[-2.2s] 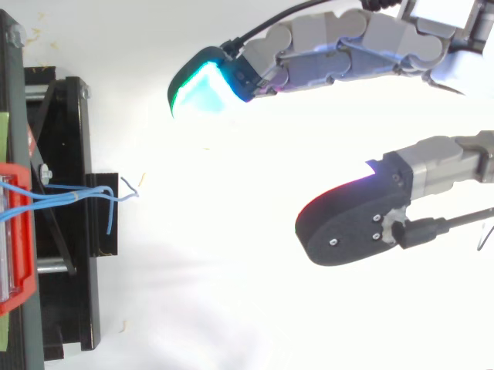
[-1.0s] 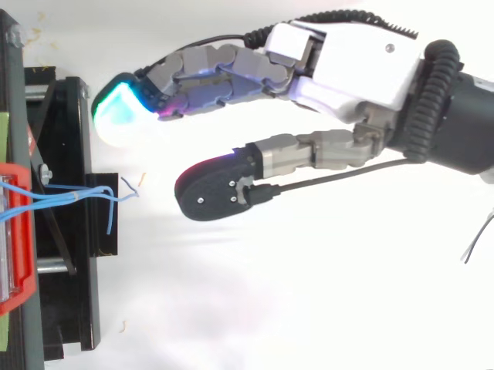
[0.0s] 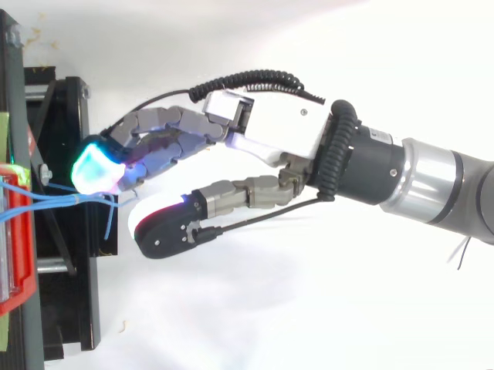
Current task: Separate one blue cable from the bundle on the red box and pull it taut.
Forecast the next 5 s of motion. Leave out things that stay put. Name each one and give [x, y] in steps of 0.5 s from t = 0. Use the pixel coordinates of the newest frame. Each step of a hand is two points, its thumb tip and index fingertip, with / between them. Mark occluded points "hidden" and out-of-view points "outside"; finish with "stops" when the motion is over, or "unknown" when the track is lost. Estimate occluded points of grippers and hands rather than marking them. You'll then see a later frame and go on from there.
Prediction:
blue cable: [63, 198] [70, 213] [77, 227] [82, 236] [87, 245] [90, 256] [94, 262] [98, 257] [99, 256] [98, 254] [93, 247]
blue cable bundle: [69, 203] [70, 219] [71, 235] [76, 245] [82, 255] [86, 265] [90, 270] [94, 264] [94, 264] [94, 262] [93, 253]
robot hand: [134, 220]/[88, 185] [121, 246]/[82, 218] [107, 271]/[76, 251] [107, 277]/[78, 263] [107, 283]/[81, 275] [107, 296]/[82, 289] [104, 303]/[88, 296] [101, 288]/[96, 289] [99, 286]/[88, 284] [102, 286]/[86, 278] [128, 289]/[105, 271]

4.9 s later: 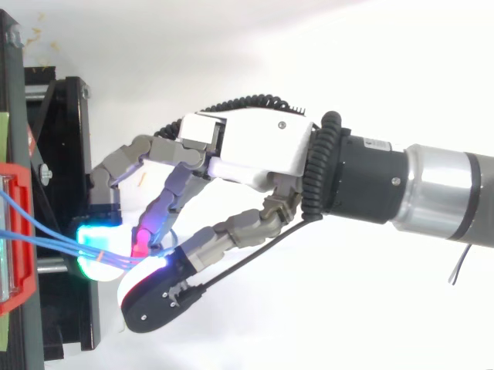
blue cable: [91, 247] [99, 244] [108, 239] [108, 234] [108, 238] [108, 246] [116, 260] [120, 262] [122, 258] [122, 257] [118, 260]
blue cable bundle: [91, 254] [99, 251] [107, 246] [107, 241] [107, 243] [107, 249] [108, 257] [112, 264] [112, 263] [112, 260] [112, 259]
robot hand: [123, 290]/[100, 273] [147, 284]/[121, 265] [134, 261]/[127, 258] [136, 253]/[127, 252] [142, 263]/[130, 254] [152, 284]/[143, 256] [153, 281]/[137, 258] [144, 271]/[131, 256] [137, 257]/[132, 255] [144, 262]/[137, 255] [151, 275]/[140, 258]

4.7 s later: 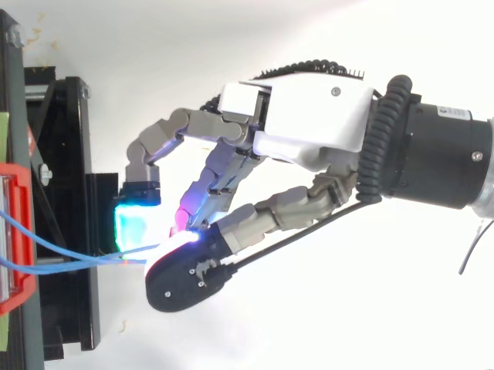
blue cable: [120, 260] [117, 260] [116, 263] [111, 255] [110, 249] [116, 245] [123, 241] [133, 245] [125, 256] [102, 264] [100, 265]
blue cable bundle: [112, 259] [112, 258] [109, 261] [91, 256] [84, 249] [86, 245] [90, 240] [96, 242] [86, 248] [76, 241] [75, 241]
robot hand: [147, 269]/[138, 257] [154, 278]/[141, 259] [152, 277]/[140, 260] [142, 267]/[134, 258] [137, 256]/[137, 256] [159, 254]/[158, 254] [187, 255]/[183, 252] [211, 257]/[210, 254] [202, 272]/[197, 274] [161, 313]/[141, 311] [159, 315]/[139, 312]

